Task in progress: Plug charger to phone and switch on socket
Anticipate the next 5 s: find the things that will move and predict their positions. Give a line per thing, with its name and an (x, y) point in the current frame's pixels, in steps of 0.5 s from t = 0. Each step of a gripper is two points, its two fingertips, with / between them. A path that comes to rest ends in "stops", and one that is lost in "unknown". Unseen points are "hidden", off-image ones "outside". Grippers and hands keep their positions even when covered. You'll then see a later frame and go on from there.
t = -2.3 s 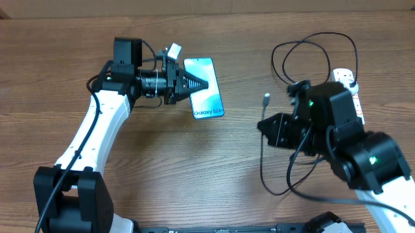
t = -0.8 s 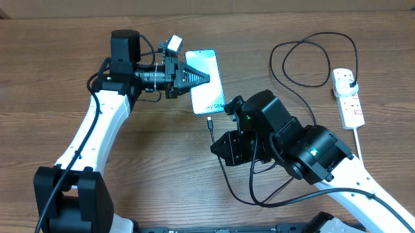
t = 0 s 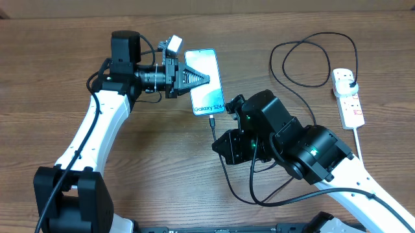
robot's right gripper: (216, 147)/(216, 147) (215, 145)/(215, 145) (215, 145)/(215, 145) (215, 145)/(215, 145) (214, 145)/(214, 144) (215, 143)/(215, 143) (219, 140)/(219, 140) (213, 132)/(225, 130) (212, 134)/(218, 133) (214, 131)/(214, 131) (208, 130)/(208, 130)

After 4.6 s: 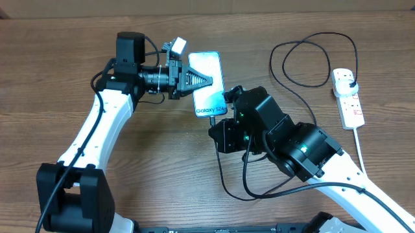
blue-screen Galaxy phone: (207, 84) (203, 84) (202, 88) (207, 92) (209, 102) (196, 113) (183, 116) (183, 115) (184, 116) (186, 117) (187, 117)
robot's left gripper: (211, 82)/(211, 82) (207, 84)/(207, 84) (206, 86)/(206, 86) (213, 91)/(213, 91) (228, 105)/(228, 105) (190, 113)/(190, 113) (185, 116)/(186, 116) (181, 115)/(184, 114) (179, 115)/(184, 114) (174, 116)/(186, 114) (170, 118)/(187, 115)
robot's right gripper: (213, 130)/(213, 130) (207, 131)/(207, 131) (206, 131)/(206, 131) (212, 134)/(223, 132) (234, 142)/(255, 137) (253, 141)/(282, 136) (250, 139)/(285, 134) (249, 138)/(285, 135) (242, 134)/(277, 135) (230, 134)/(264, 138) (224, 139)/(257, 143)

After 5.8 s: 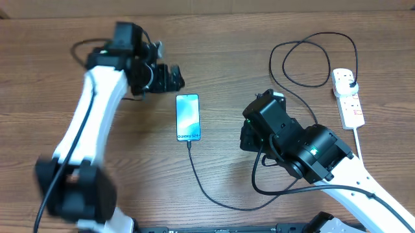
robot's left gripper: (156, 86)/(183, 83) (126, 98)/(167, 103) (102, 125)/(147, 128) (100, 128)/(145, 131) (65, 163)/(117, 163) (57, 211)/(109, 213) (64, 224)/(114, 225) stops
robot's right gripper: (246, 130)/(254, 132) (290, 114)/(294, 117) (294, 113)/(299, 115) (295, 115)/(299, 118) (302, 114)/(306, 117) (342, 120)/(342, 120) (371, 102)/(371, 102) (365, 102)/(365, 102) (360, 100)/(360, 100) stops

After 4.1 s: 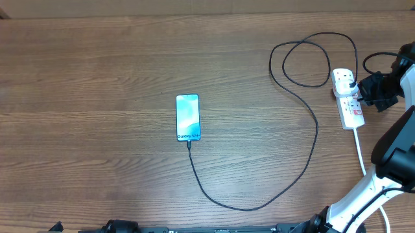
robot's left gripper: (64, 224)/(114, 225) (64, 224)/(114, 225) (64, 224)/(114, 225) (64, 224)/(114, 225) (64, 224)/(114, 225) (64, 224)/(114, 225) (64, 224)/(114, 225) (64, 224)/(114, 225) (62, 230)/(113, 231) outside outside
robot's right gripper: (360, 99)/(360, 99) (357, 99)/(357, 99) (358, 97)/(358, 97) (359, 96)/(359, 96) (359, 96)/(359, 96) (356, 98)/(356, 98) (355, 98)/(355, 98) (355, 97)/(355, 97) (354, 97)/(354, 97) (353, 99)/(353, 99) (349, 112)/(349, 112)

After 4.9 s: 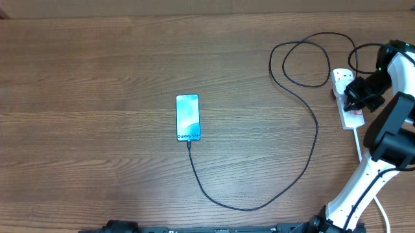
robot's left gripper: outside outside outside outside outside outside (86, 177)/(126, 171) (91, 144)/(123, 135) (100, 135)/(133, 129) (110, 136)/(144, 135) (111, 137)/(144, 136)
robot's right gripper: (347, 110)/(347, 110) (384, 77)/(384, 77) outside outside outside outside outside outside outside outside outside

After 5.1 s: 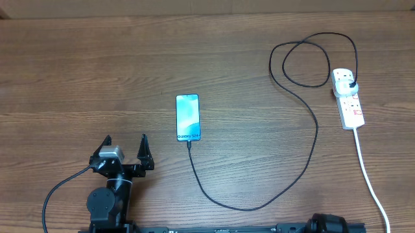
robot's right gripper: outside outside outside outside outside outside outside (363, 124)/(367, 133) (337, 122)/(343, 135) (335, 125)/(343, 141) (336, 125)/(343, 142)

